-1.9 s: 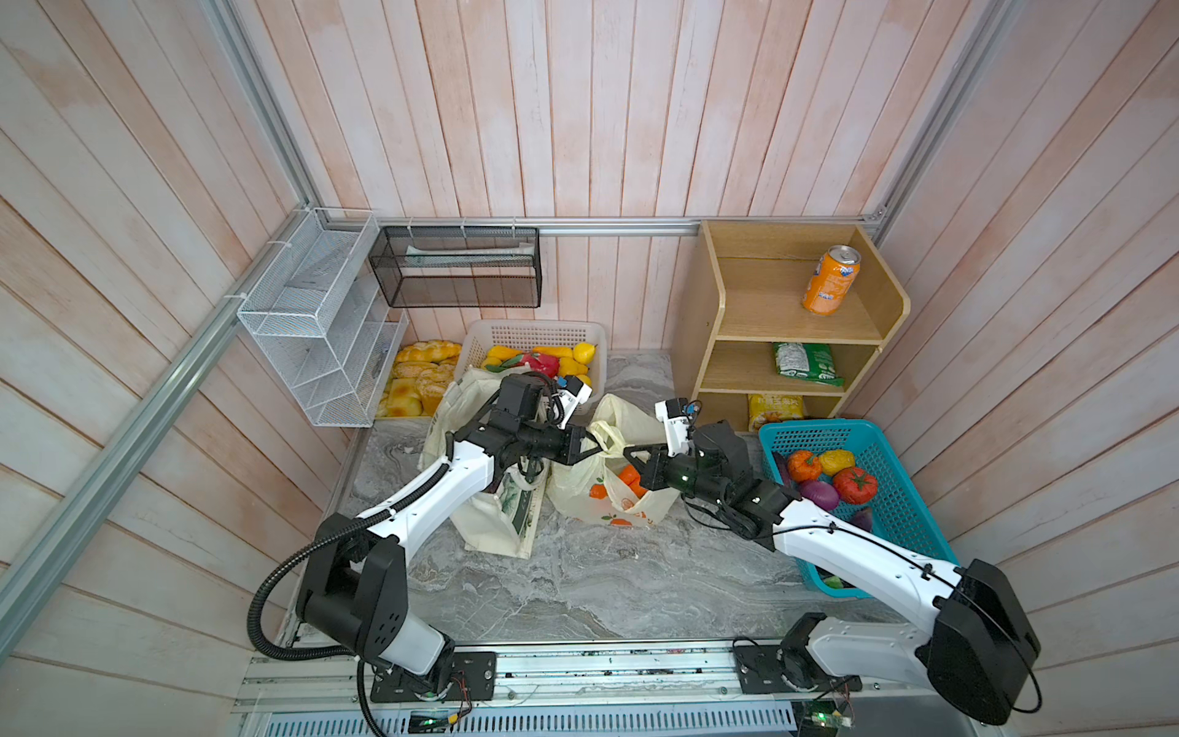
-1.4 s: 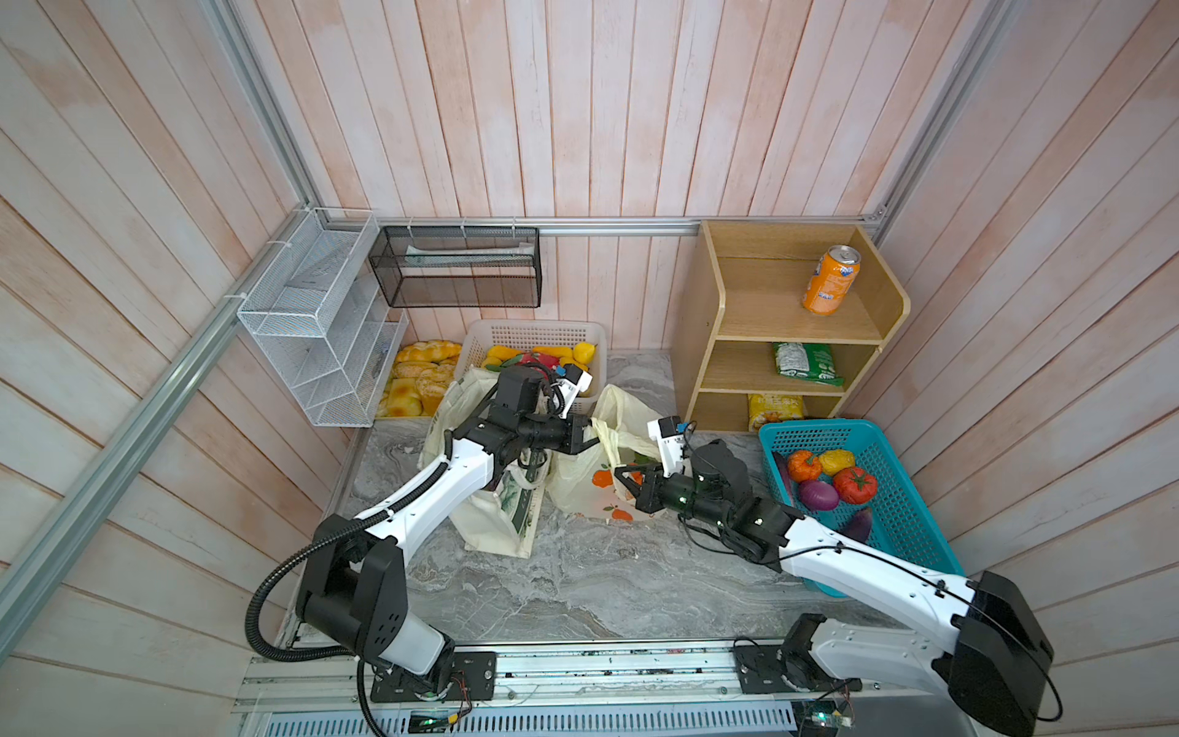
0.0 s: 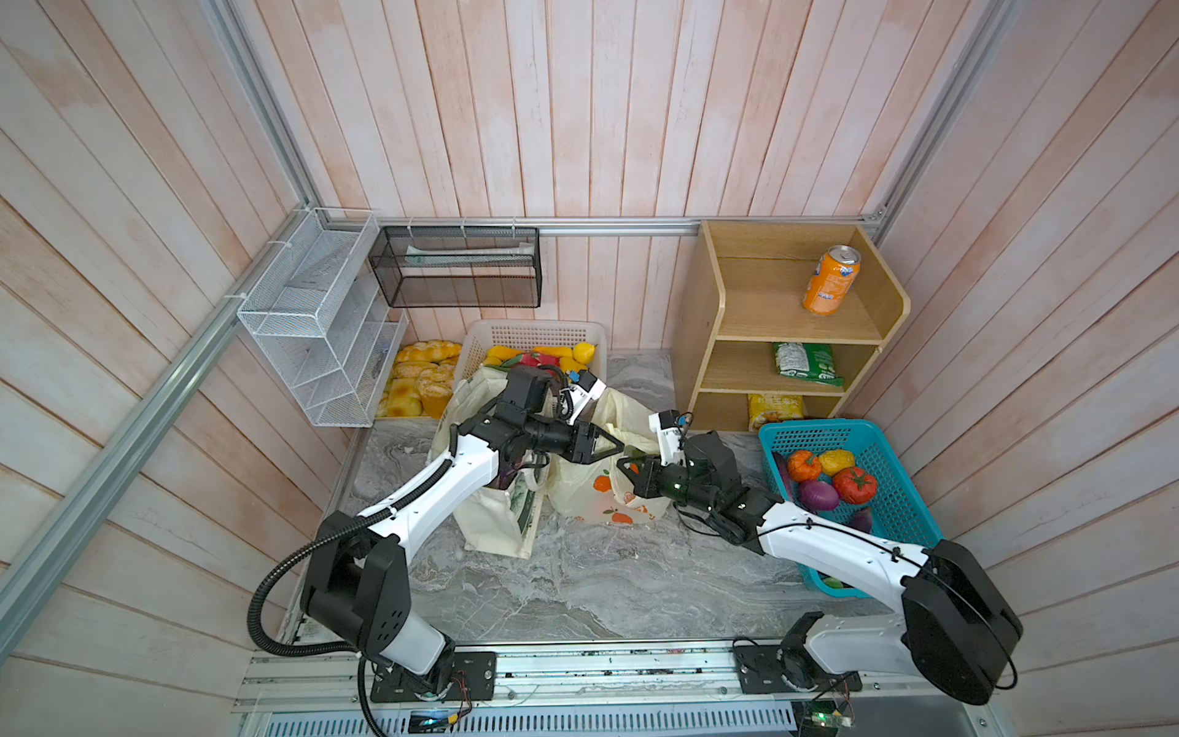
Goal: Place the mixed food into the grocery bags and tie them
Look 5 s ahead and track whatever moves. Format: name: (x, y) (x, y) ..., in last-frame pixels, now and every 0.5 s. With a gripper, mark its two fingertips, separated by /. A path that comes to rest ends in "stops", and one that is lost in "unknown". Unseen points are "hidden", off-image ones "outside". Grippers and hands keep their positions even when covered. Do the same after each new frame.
pale yellow plastic bag: (606, 459) (607, 459) (612, 459) (613, 456) (618, 457) (619, 458) (619, 463) (617, 470) (629, 475) (642, 483) (646, 482)
robot's left gripper: (612, 444)/(623, 448) (618, 444)/(627, 447) (625, 444)/(625, 444) (623, 441)/(623, 441) (630, 434)/(630, 434) (633, 437)/(633, 437) (634, 449)/(634, 449) (635, 457)/(641, 464) (607, 442)/(621, 458) (613, 426)/(625, 433) (658, 421)/(658, 421)
robot's right gripper: (618, 462)/(619, 462) (619, 468)/(620, 468) (642, 460)/(643, 460) (637, 467)/(648, 468) (651, 454)/(663, 463) (633, 439)/(638, 457) (625, 430)/(628, 450) (627, 432)/(627, 435) (643, 437)/(643, 438) (655, 450)/(655, 450) (652, 467)/(652, 467)

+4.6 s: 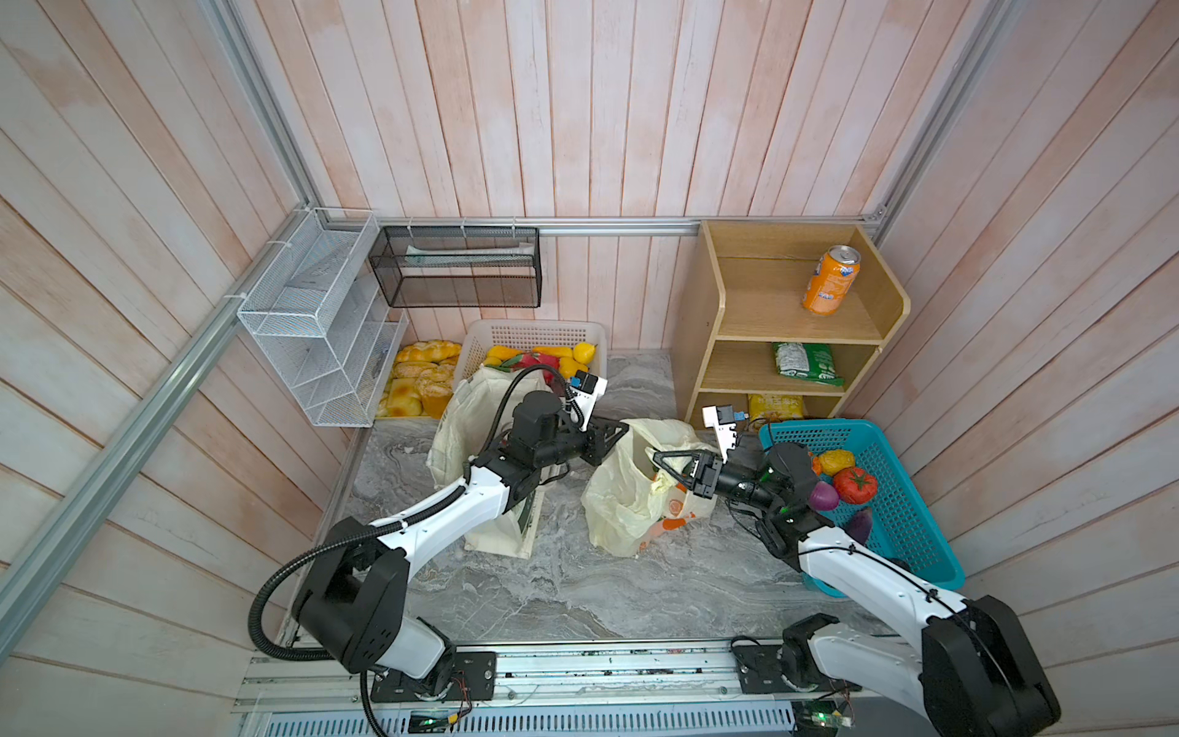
robot's left gripper: (623, 425)/(627, 427) (660, 425)/(661, 425) (620, 418)/(635, 424) (609, 431)/(624, 436) (642, 450)/(654, 455) (651, 453)/(660, 456) (658, 452)/(659, 452) (655, 449)/(655, 449) (649, 445)/(649, 445) (648, 445)/(648, 445) (608, 415)/(608, 415)
robot's right gripper: (655, 456)/(655, 456) (653, 466)/(653, 466) (656, 463)/(656, 462) (657, 460)/(657, 460) (658, 461)/(658, 461) (657, 461)/(657, 460) (657, 461)/(657, 460) (666, 462)/(668, 457) (678, 475)/(684, 471) (669, 484)/(671, 483) (706, 463)/(706, 464)

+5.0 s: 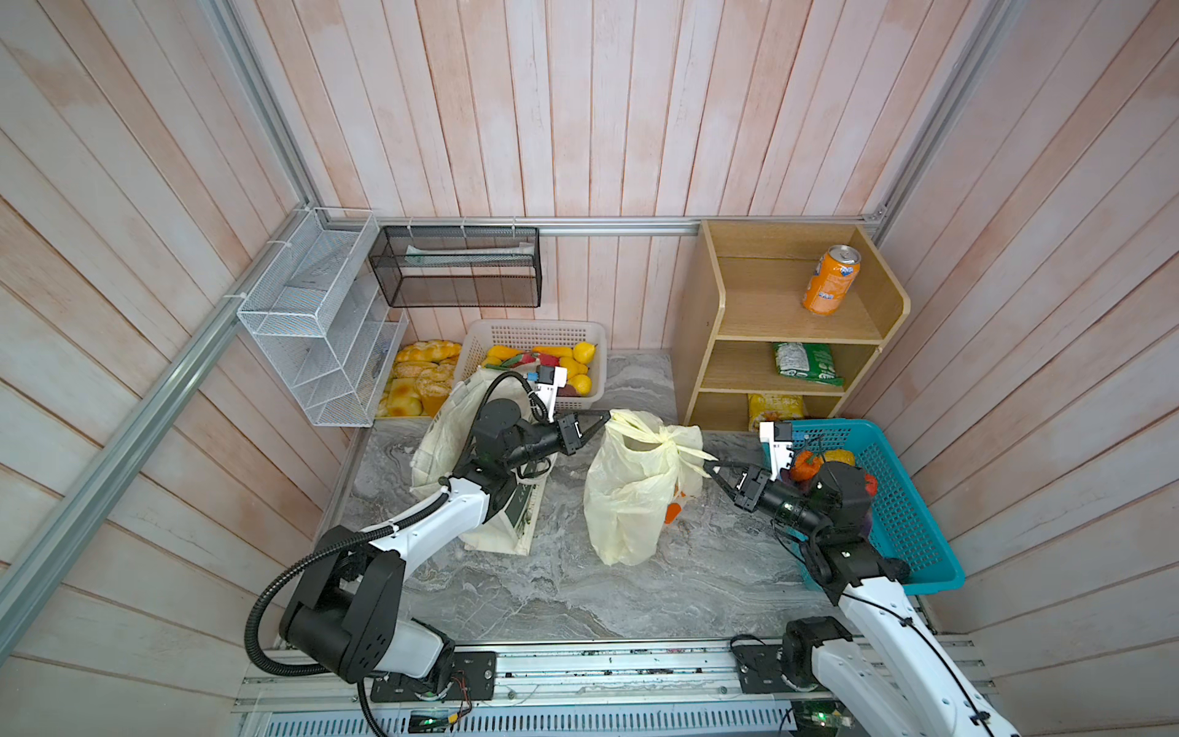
pale yellow plastic bag: (639, 486) (650, 481) (683, 477) (685, 478) (674, 483) (665, 482) (663, 483) (662, 489) stops
robot's left gripper: (609, 415)/(609, 415) (620, 406)/(620, 406) (606, 410)/(606, 410) (597, 411)/(597, 411) (592, 418)/(592, 418) (617, 402)/(617, 402) (636, 426)/(636, 426) stops
robot's right gripper: (706, 464)/(706, 464) (717, 440)/(717, 441) (747, 478)/(747, 479) (754, 467)/(754, 468) (751, 481)/(751, 482) (722, 458)/(722, 459) (714, 464)/(715, 464) (729, 474)/(730, 475) (709, 449)/(740, 457) (661, 468)/(703, 458) (660, 484)/(686, 476)

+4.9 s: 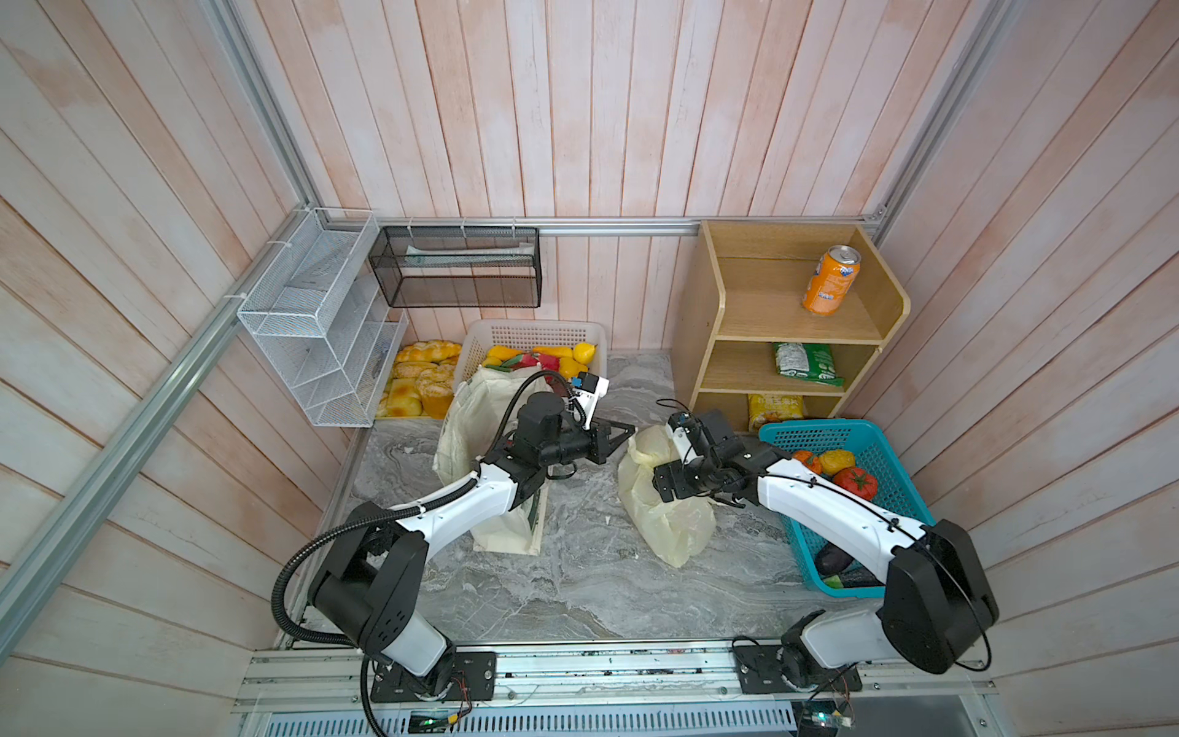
pale yellow plastic bag: (667, 494) (667, 491) (670, 468) (672, 453) (678, 439) (688, 423) (650, 383) (570, 388) (545, 432) (548, 450) (551, 451)
cream canvas tote bag: (496, 461) (496, 461) (498, 461) (502, 461) (519, 462) (549, 469) stops
robot's left gripper: (634, 430)/(634, 430) (630, 423)/(642, 427) (582, 357)/(602, 362) (545, 422)/(570, 426) (574, 438)/(574, 438) (623, 427)/(634, 427) (530, 387)/(553, 384) (497, 441)/(508, 439) (512, 438)/(512, 438) stops
robot's right gripper: (654, 483)/(694, 471) (669, 478)/(671, 478) (676, 457)/(677, 456) (679, 434)/(681, 433) (684, 421)/(686, 421) (697, 409)/(699, 409) (681, 362)/(683, 362) (569, 357)/(571, 356) (556, 444)/(558, 443) (553, 483)/(554, 482) (542, 479)/(566, 466)

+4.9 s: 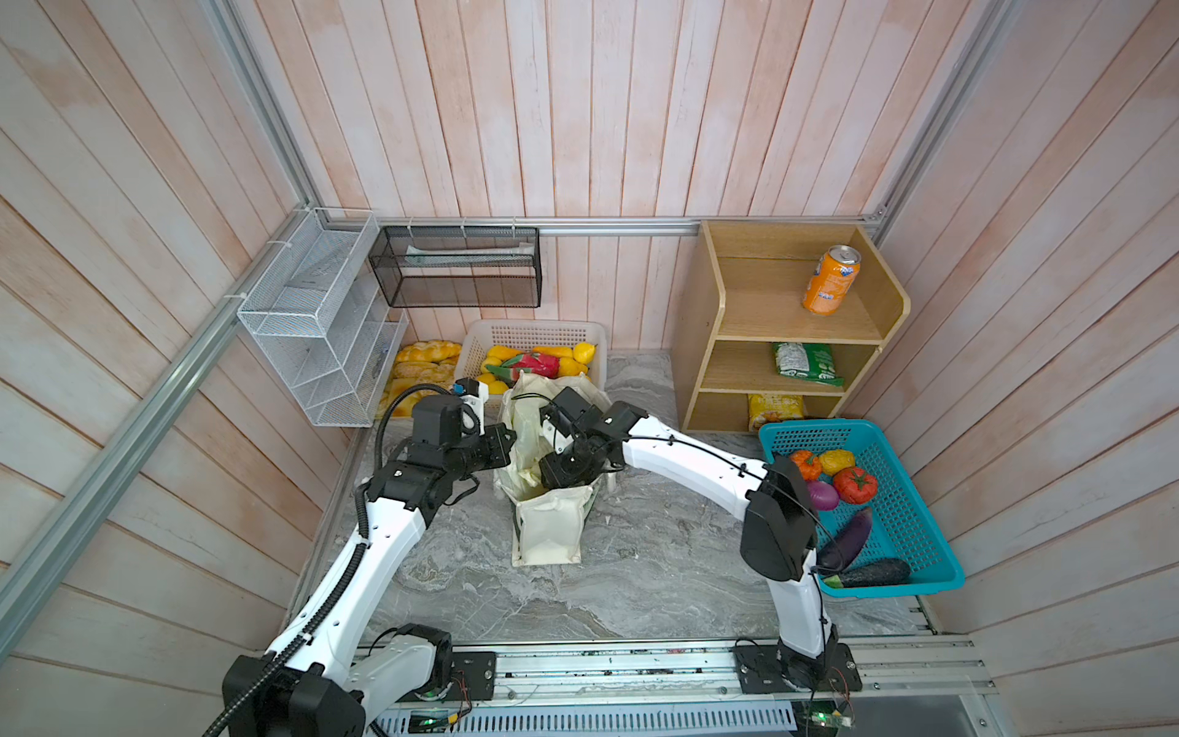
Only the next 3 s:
robot's left gripper: (515, 436)/(515, 436) (519, 437)/(519, 437) (521, 437)/(521, 437) (505, 427)/(538, 423) (432, 408)/(482, 400) (424, 460)/(472, 452) (415, 467)/(459, 456)
robot's right gripper: (542, 486)/(565, 474) (549, 447)/(561, 441) (527, 428)/(539, 423) (527, 426)/(561, 413) (653, 425)/(696, 411) (774, 451)/(823, 469) (773, 453)/(821, 469)

